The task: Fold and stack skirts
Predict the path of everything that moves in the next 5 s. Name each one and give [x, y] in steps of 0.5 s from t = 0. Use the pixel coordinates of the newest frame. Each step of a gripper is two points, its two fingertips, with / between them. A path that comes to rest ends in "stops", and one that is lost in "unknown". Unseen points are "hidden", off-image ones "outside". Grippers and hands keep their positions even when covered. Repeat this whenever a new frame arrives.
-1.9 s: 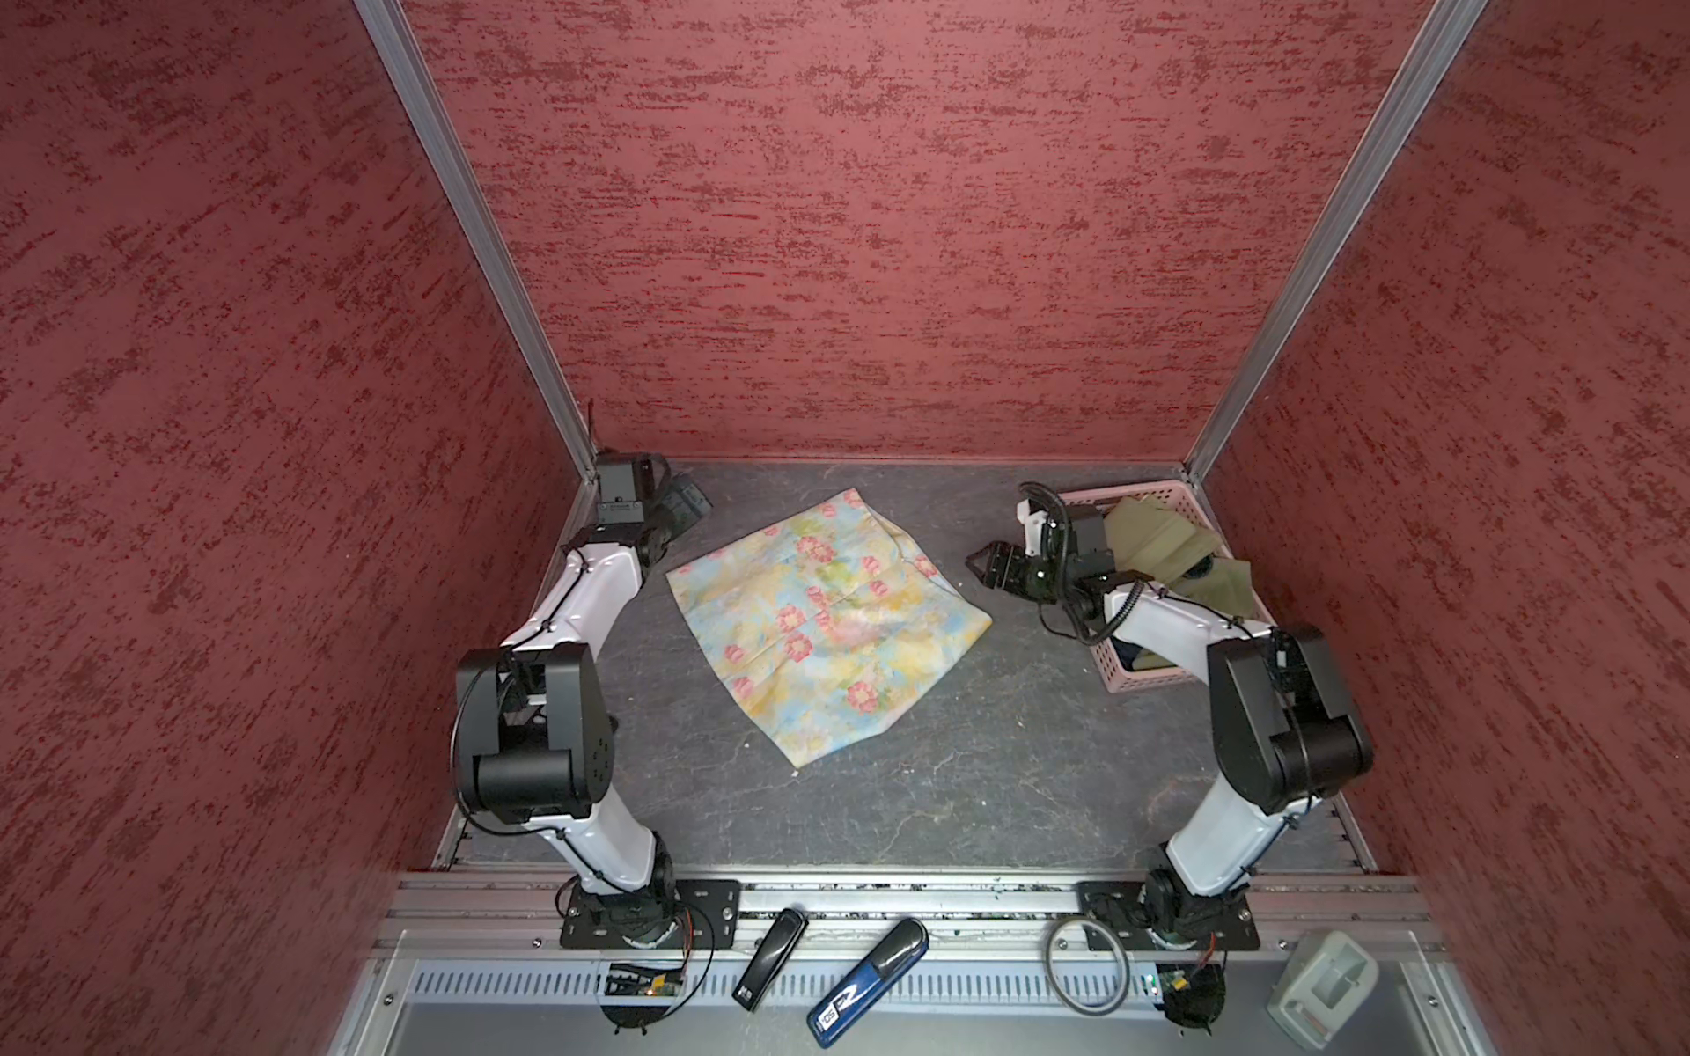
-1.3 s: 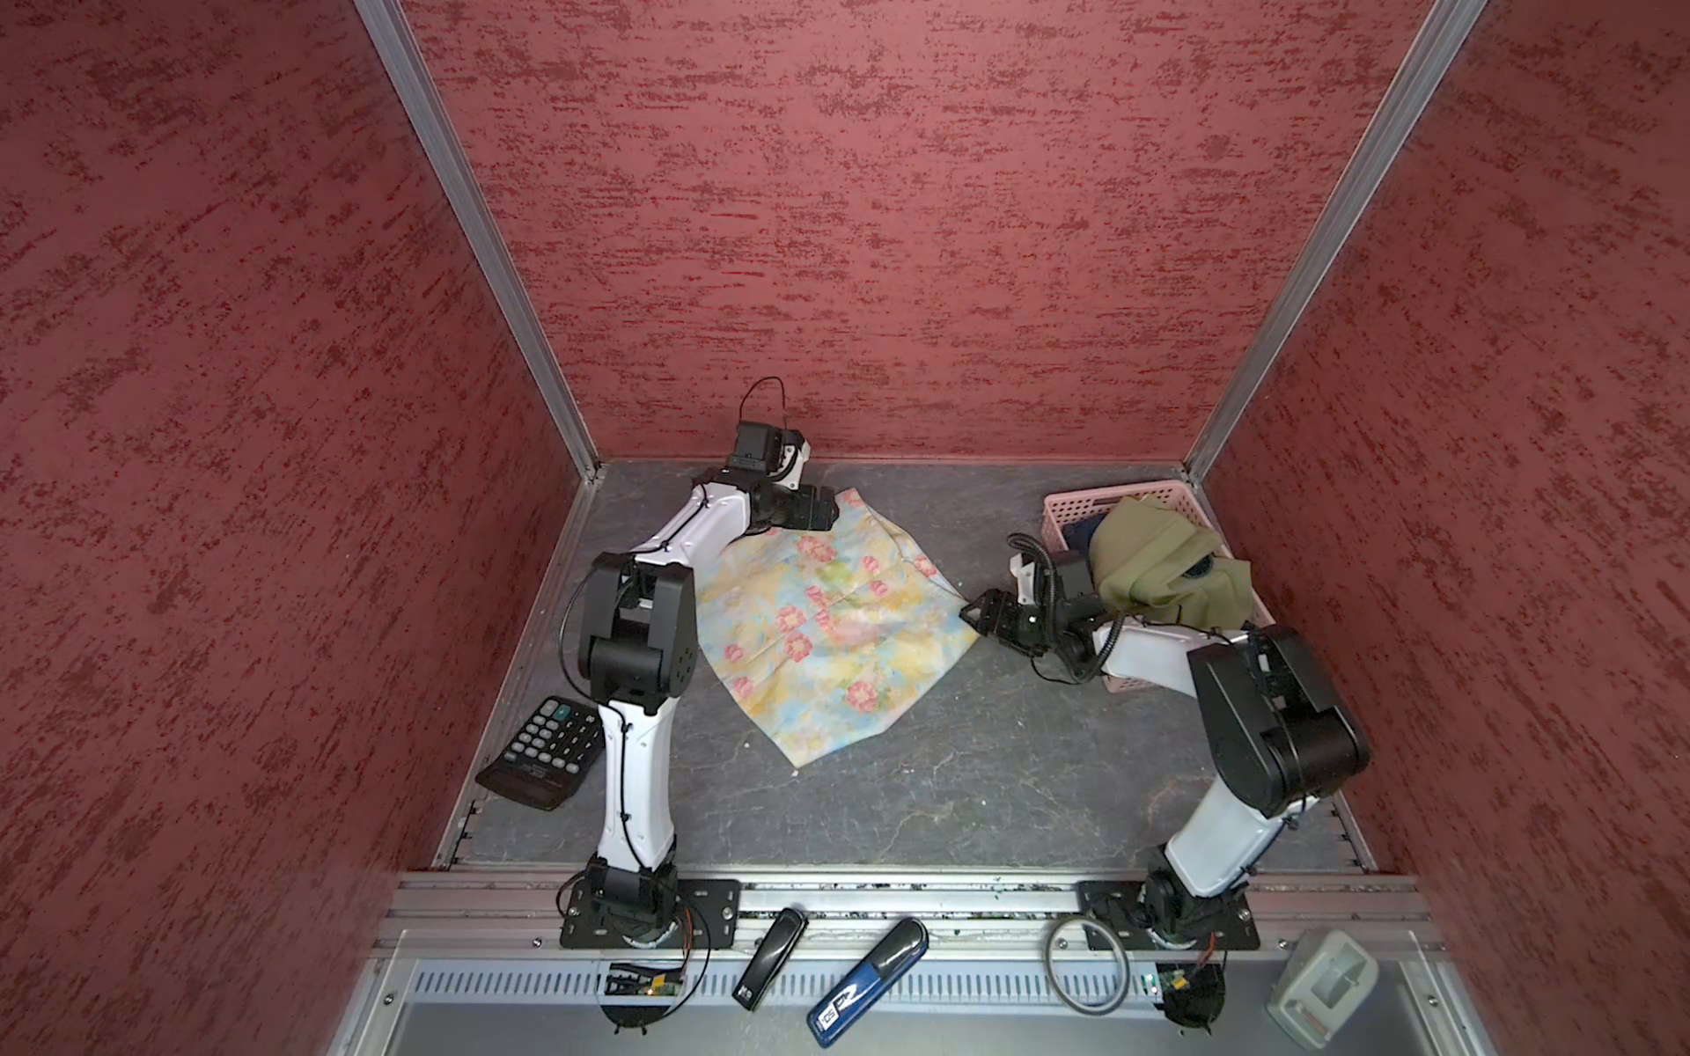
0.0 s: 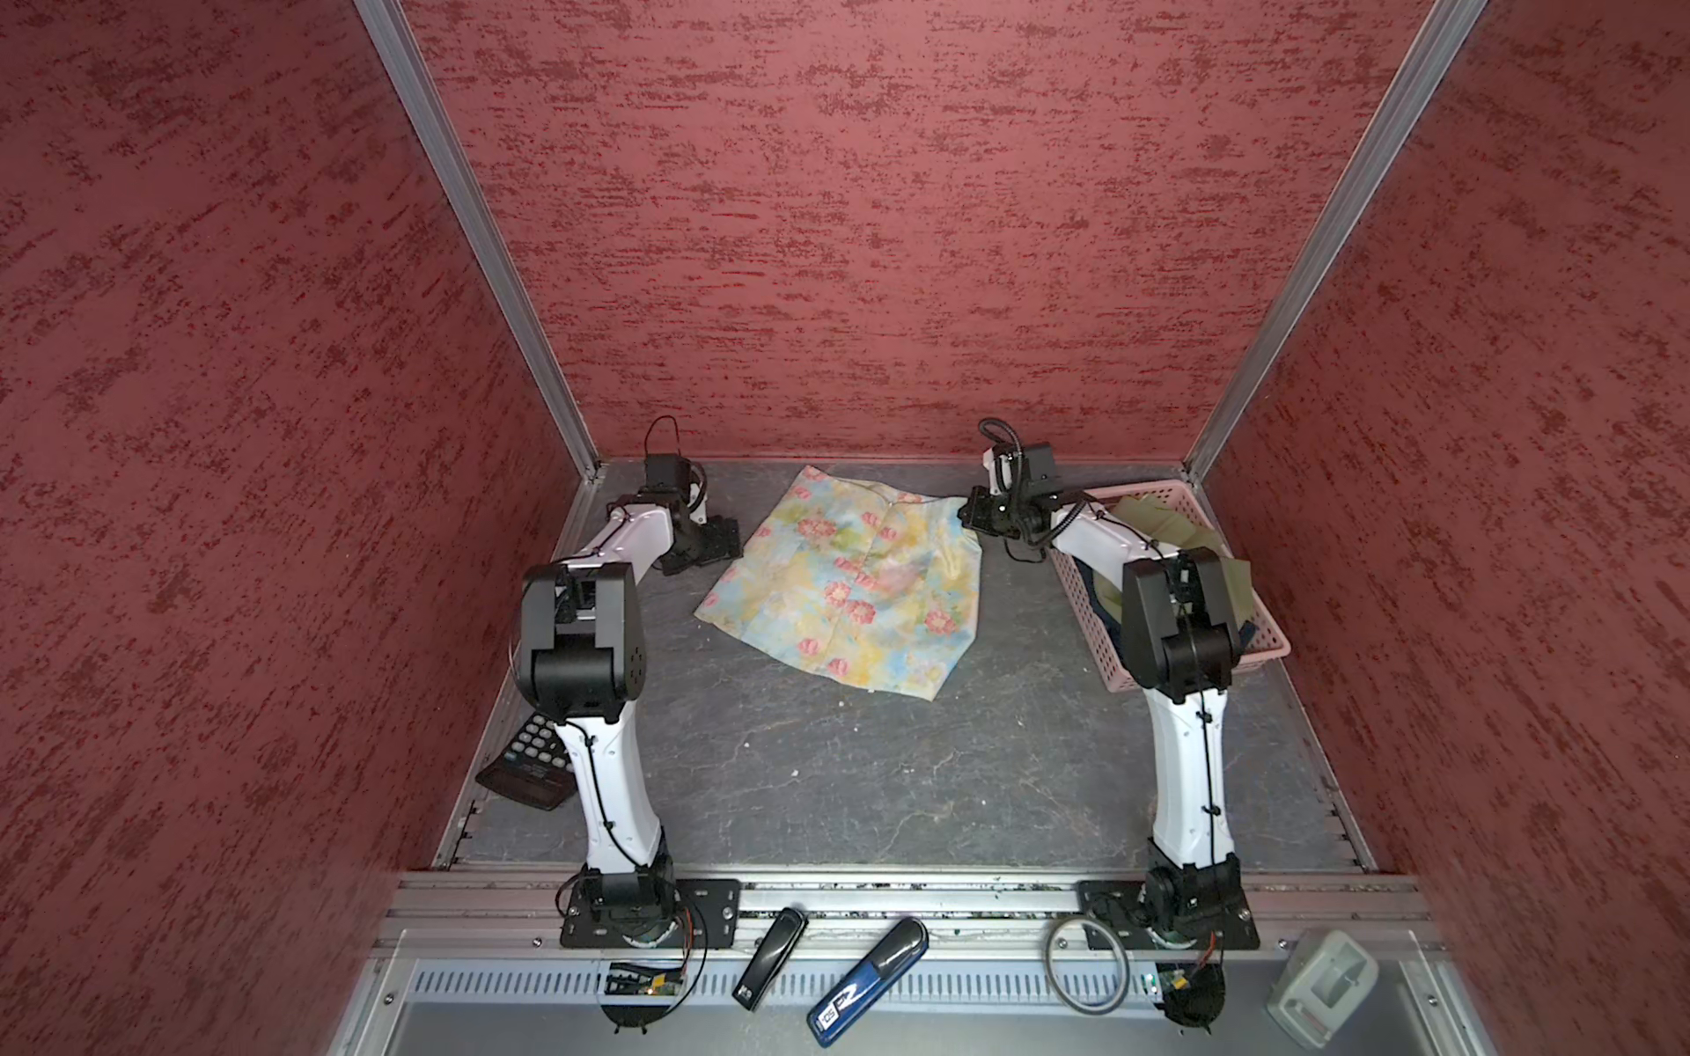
pastel floral skirt: [853, 583] [853, 582] [854, 580] [859, 579] [861, 573] [858, 577] [846, 585] [828, 602] [811, 618] [802, 631] [793, 644]
robot's left gripper: [696, 560]/[742, 549] [711, 587]/[743, 578] [732, 595]/[733, 595] [759, 526]/[760, 525] [792, 462]/[793, 461] [799, 452]/[799, 451] [776, 463]/[776, 462] [733, 508]/[733, 507] [696, 610]/[697, 609] [649, 652]/[688, 604] [687, 654]/[736, 617]
robot's right gripper: [962, 512]/[962, 513] [947, 495]/[951, 496] [949, 504]/[984, 514] [951, 614]/[1000, 604] [900, 655]/[950, 627] [888, 641]/[944, 618] [874, 638]/[931, 617] [919, 675]/[974, 657] [948, 651]/[1005, 640] [913, 590]/[964, 571] [913, 614]/[954, 611]

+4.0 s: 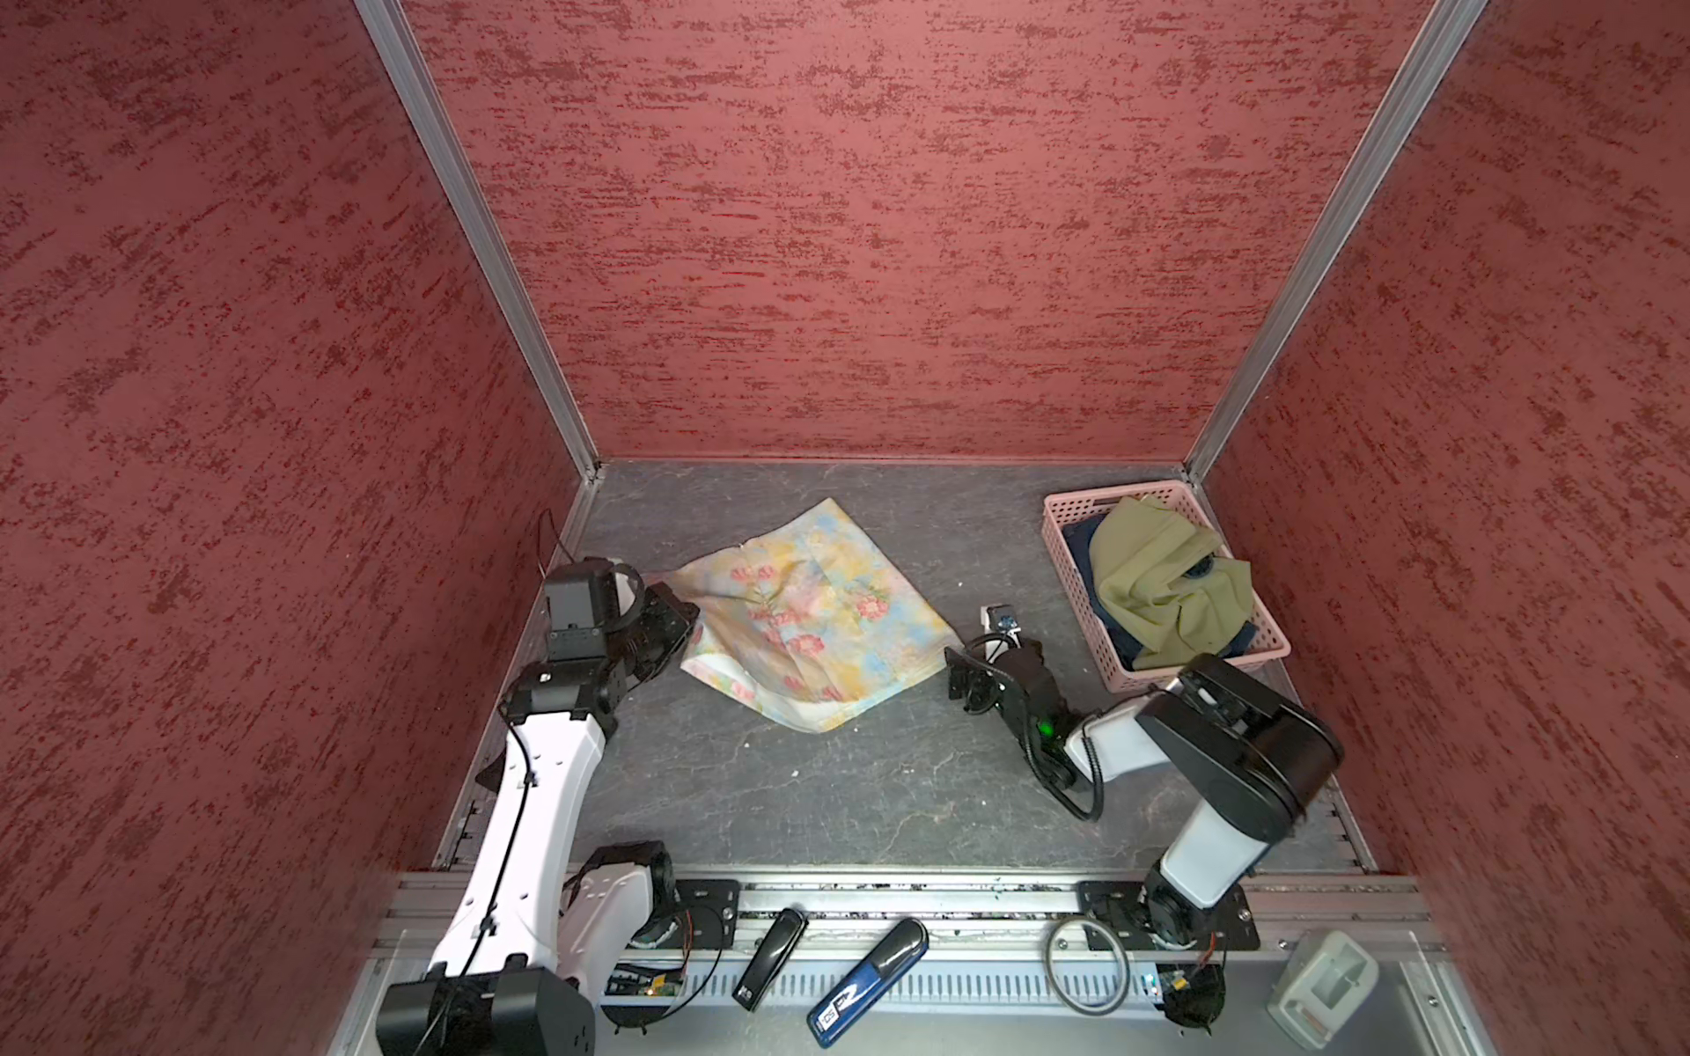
pastel floral skirt: [811, 618] [802, 631] [793, 644] [790, 649] [811, 636] [848, 612] [850, 594] [850, 594] [840, 601] [817, 611] [800, 618]
robot's left gripper: [696, 609]/[696, 608] [649, 652]/[688, 604] [687, 654]/[736, 617] [697, 643]/[749, 617] [714, 629]/[767, 612] [782, 584]/[833, 575] [748, 546]/[795, 521] [745, 625]/[768, 605] [761, 615]/[770, 607] [774, 610]/[780, 605] [762, 588]/[783, 569]
robot's right gripper: [948, 651]/[1005, 640] [913, 590]/[965, 571] [913, 614]/[954, 611] [921, 630]/[950, 630] [951, 635]/[951, 635] [989, 596]/[989, 596] [975, 530]/[976, 530] [958, 552]/[959, 552] [901, 568]/[901, 568] [831, 590]/[832, 590] [835, 608]/[836, 607]

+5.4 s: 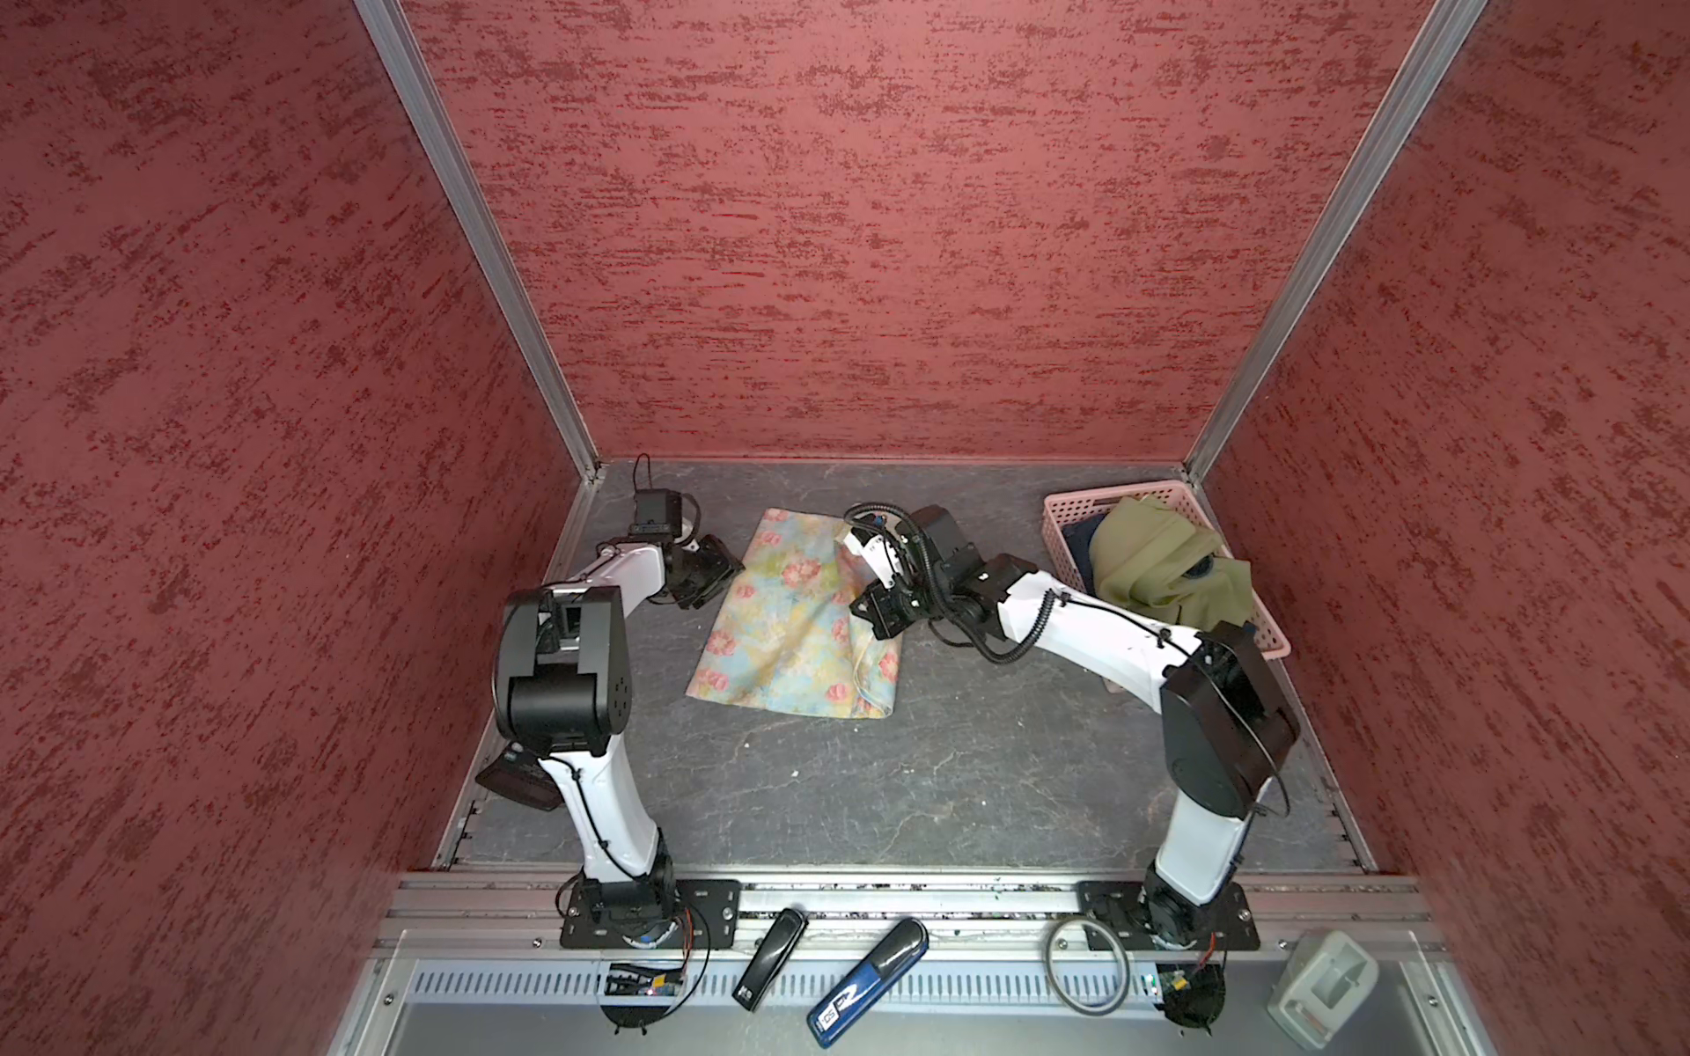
pastel floral skirt: [800, 618] [800, 618] [800, 618] [859, 607] [891, 605] [895, 605] [895, 605] [889, 611] [882, 615] stops
robot's left gripper: [724, 586]/[744, 567] [725, 595]/[739, 583] [730, 600]/[738, 594] [782, 610]/[787, 606] [800, 612]/[820, 599] [787, 619]/[811, 603] [822, 601]/[825, 599] [824, 601]/[825, 600] [822, 600]/[822, 600] [792, 598]/[809, 582] [759, 582]/[780, 557]
robot's right gripper: [854, 608]/[855, 607] [869, 598]/[870, 598] [870, 598]/[870, 597] [898, 573]/[899, 573] [933, 549]/[934, 549] [935, 552]/[936, 552] [933, 556]/[933, 556] [892, 558]/[892, 558] [849, 625]/[849, 624] [824, 655]/[831, 649] [824, 625]/[846, 608]

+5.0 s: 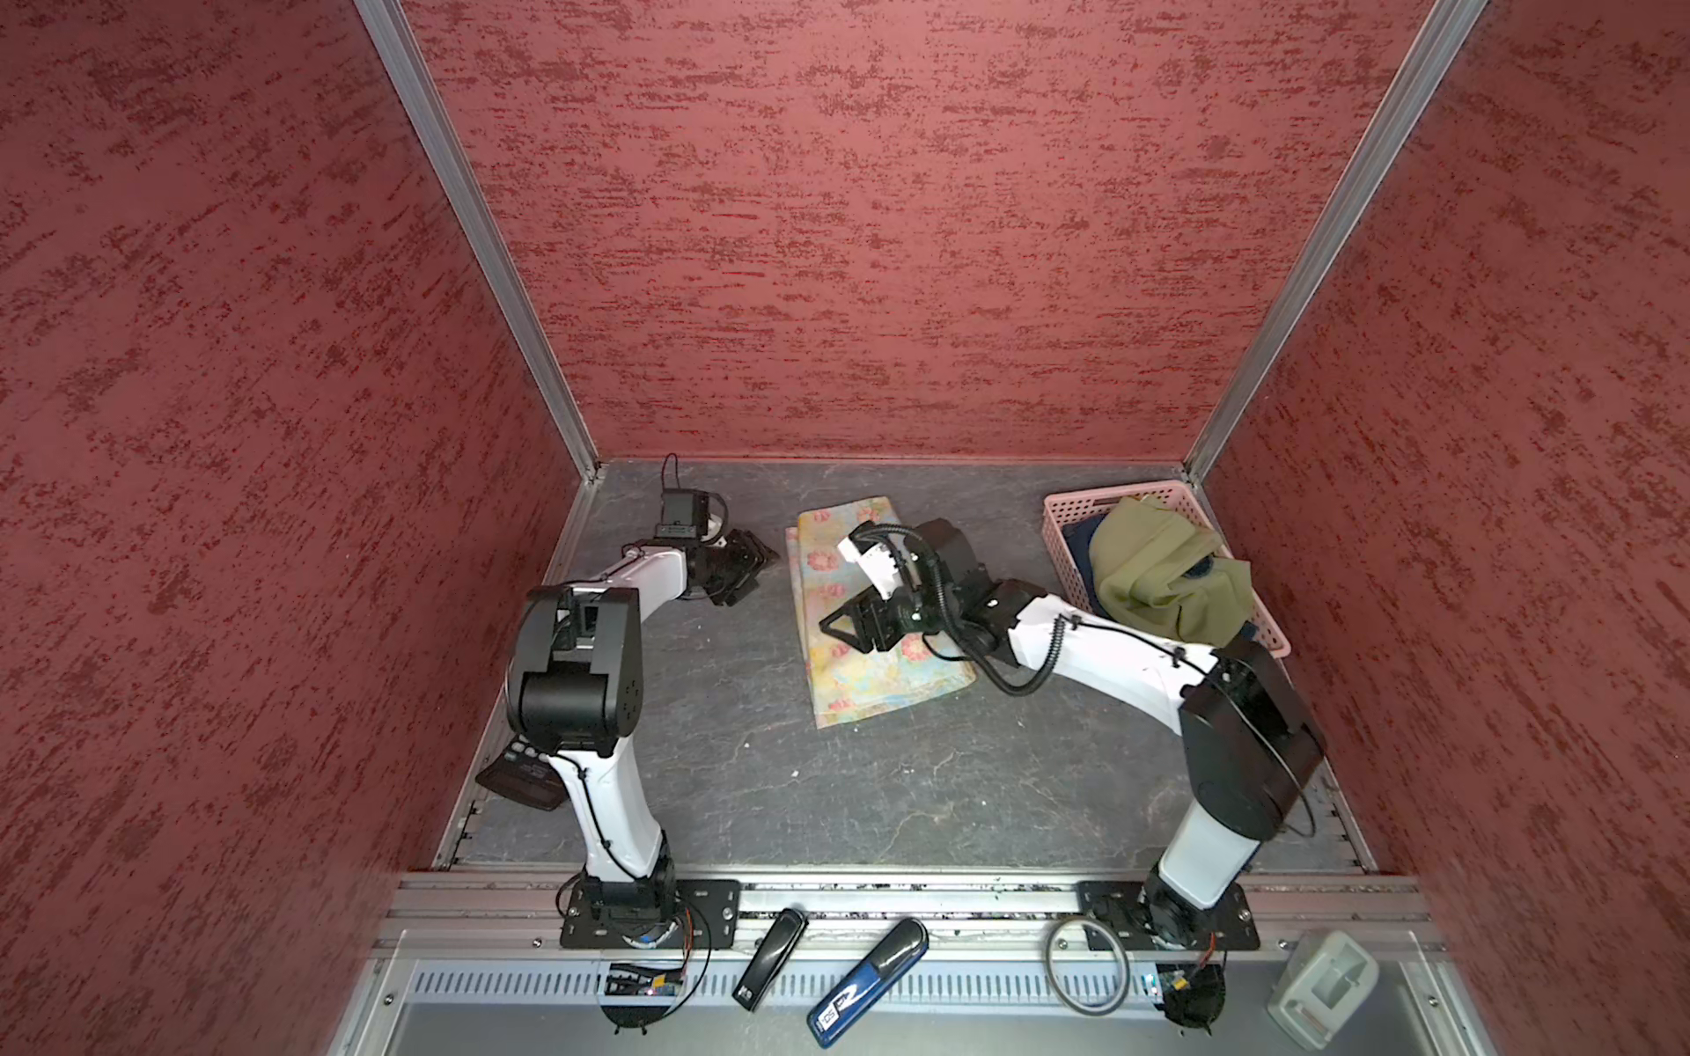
robot's left gripper: [759, 582]/[780, 557] [782, 523]/[799, 508] [790, 525]/[808, 511] [798, 519]/[813, 505] [811, 510]/[815, 505] [813, 502]/[814, 501] [803, 504]/[804, 503] [784, 514]/[785, 513] [783, 534]/[784, 533] stops
robot's right gripper: [823, 625]/[846, 608] [891, 579]/[919, 573] [889, 583]/[917, 578] [889, 583]/[916, 578] [888, 581]/[916, 575] [891, 580]/[918, 573] [898, 597]/[925, 589] [897, 599]/[925, 588] [844, 683]/[872, 656] [831, 722]/[856, 693] [830, 716]/[845, 700]

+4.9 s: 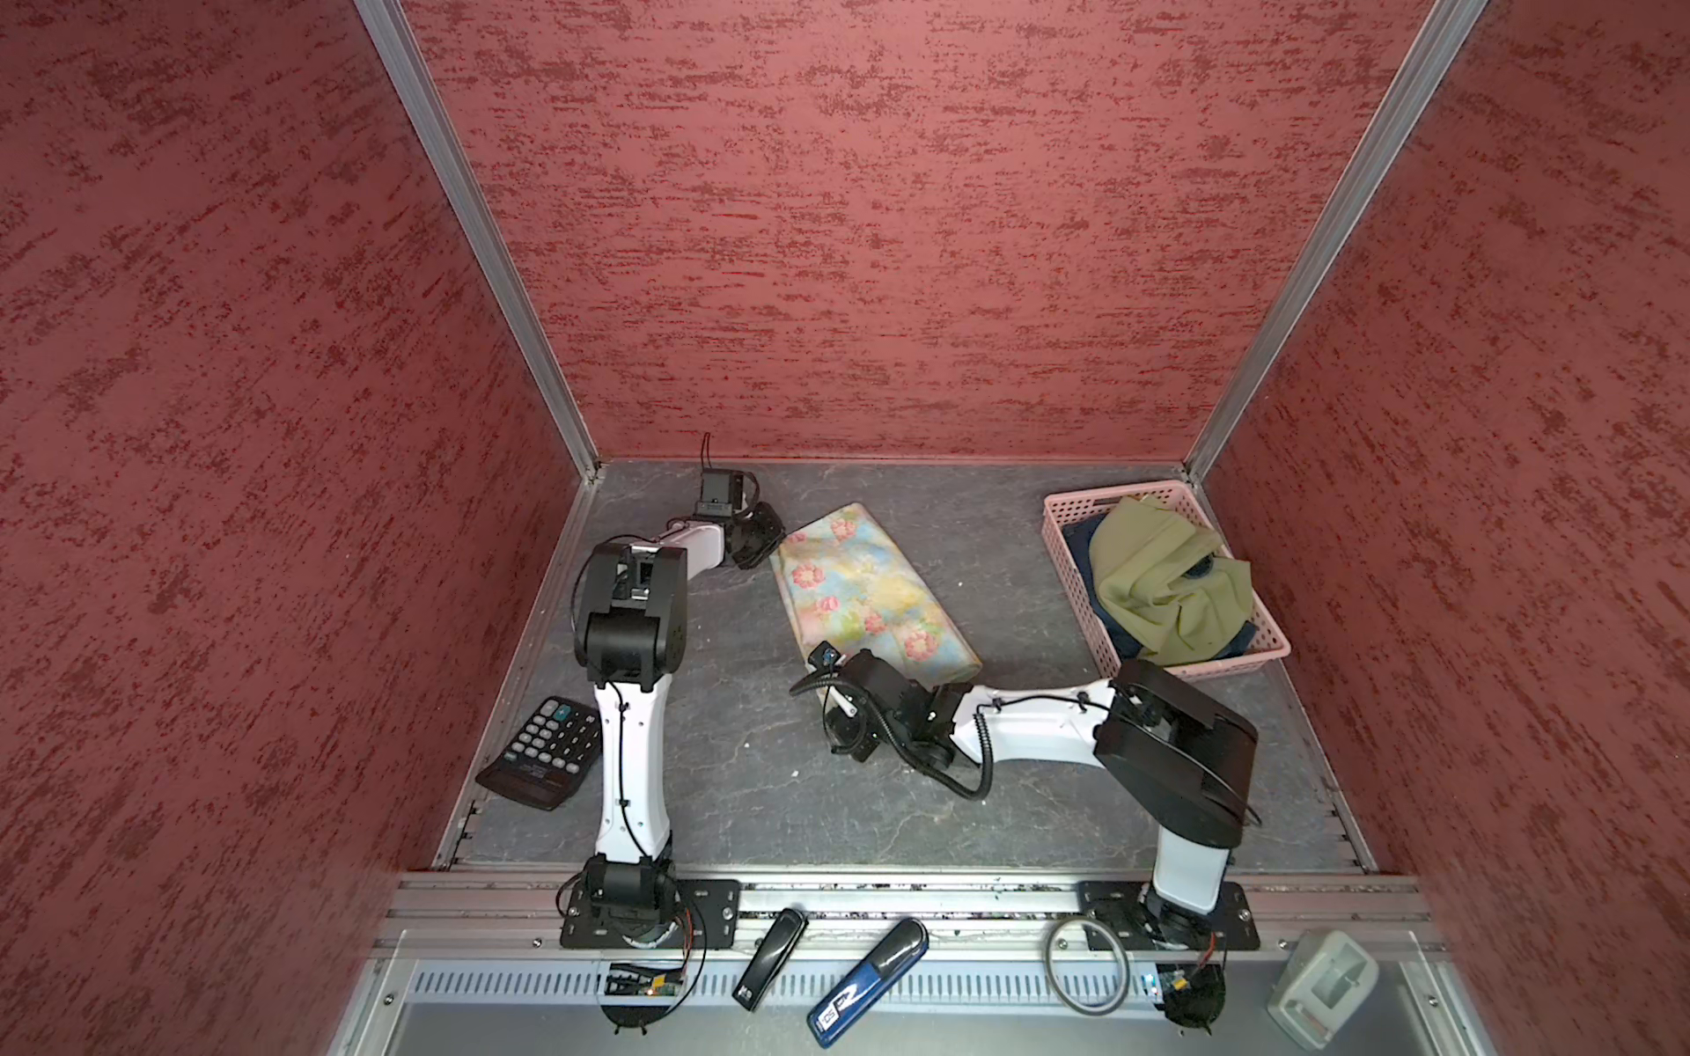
robot's left gripper: [784, 535]/[785, 534] [785, 535]/[786, 534] [786, 519]/[788, 518] [776, 528]/[777, 526] [773, 546]/[774, 545] [754, 546]/[780, 519] [742, 546]/[783, 519] [755, 578]/[787, 556] [781, 562]/[782, 562] [764, 565]/[765, 564] [743, 587]/[744, 586]
robot's right gripper: [829, 719]/[848, 699] [840, 705]/[841, 704] [871, 650]/[872, 649] [872, 665]/[873, 663] [857, 718]/[858, 717] [849, 687]/[879, 656] [938, 631]/[977, 626] [944, 644]/[981, 640] [940, 643]/[976, 639] [935, 644]/[971, 639] [937, 653]/[975, 662]

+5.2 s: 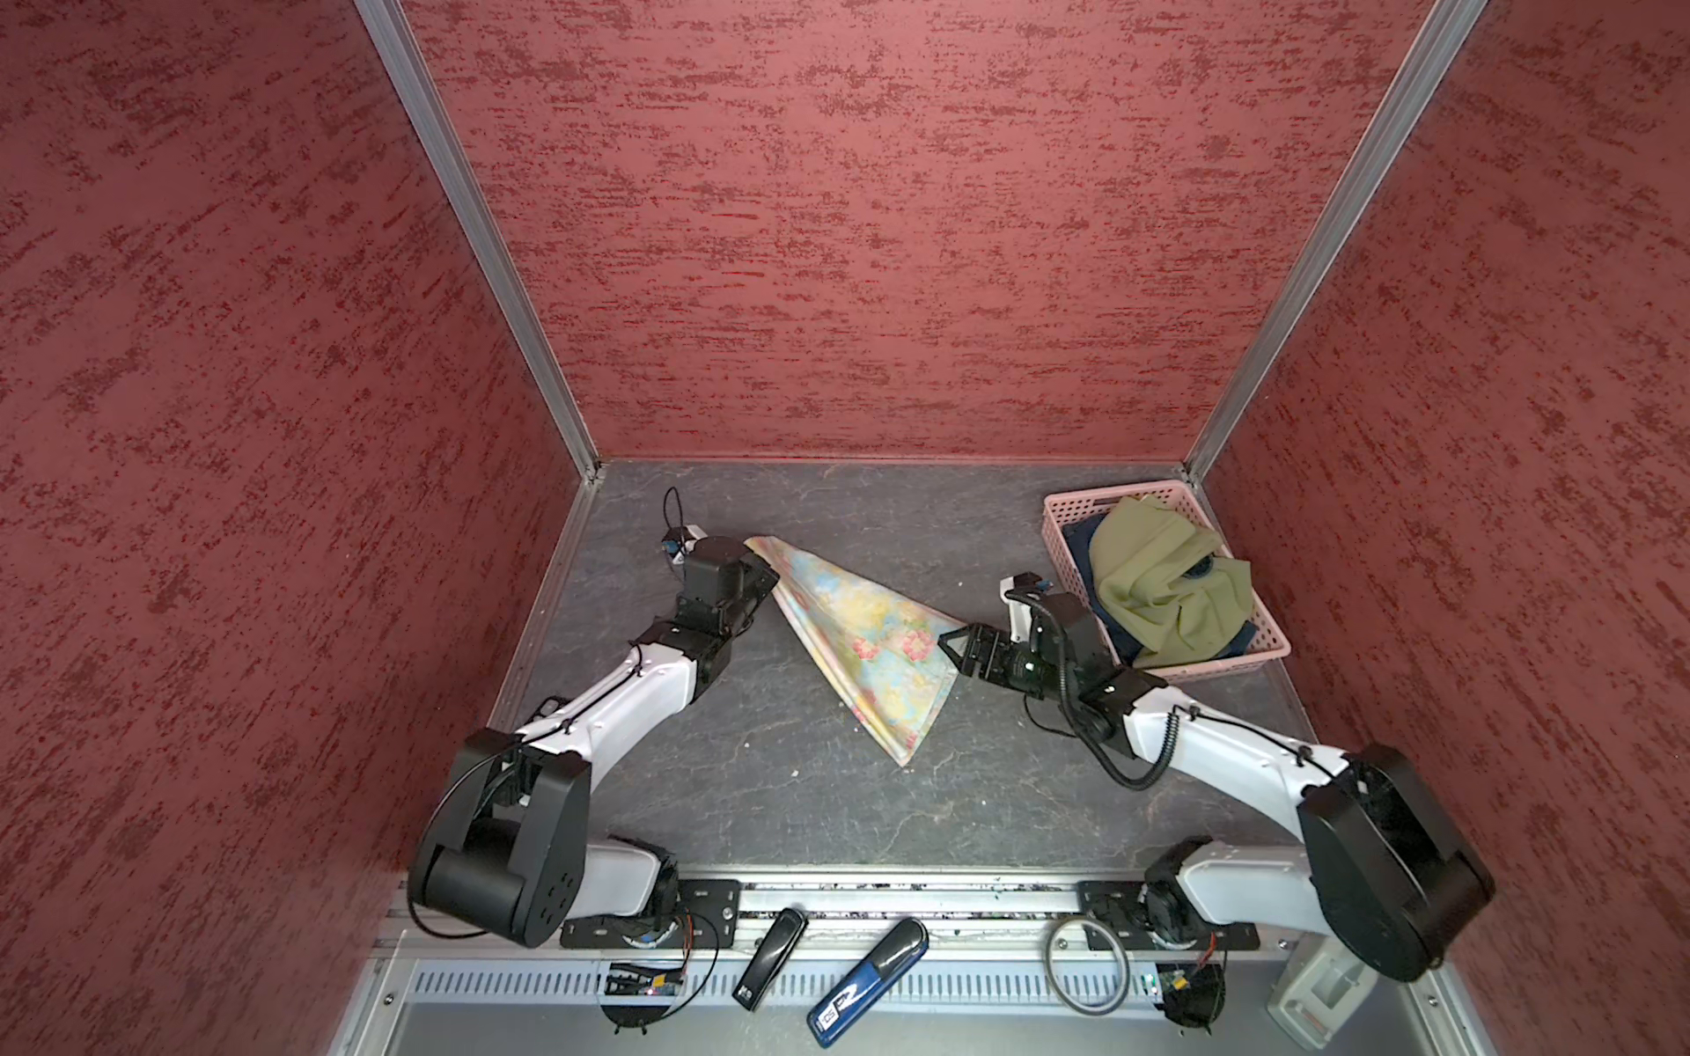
robot's left gripper: [759, 562]/[760, 561] [759, 560]/[760, 558] [755, 567]/[756, 565] [756, 566]/[757, 565] [752, 560]/[753, 559] [754, 562]/[755, 561] [754, 568]/[755, 567] [748, 585]/[749, 584] [738, 600]/[738, 599] [727, 632]/[728, 631] [726, 669]/[727, 668]
robot's right gripper: [940, 641]/[976, 653] [935, 637]/[972, 648] [927, 658]/[953, 686] [886, 661]/[900, 706] [852, 698]/[866, 746] [845, 702]/[856, 752] [864, 708]/[874, 758] [875, 700]/[882, 748] [905, 696]/[908, 735] [941, 684]/[941, 713] [963, 682]/[963, 683]

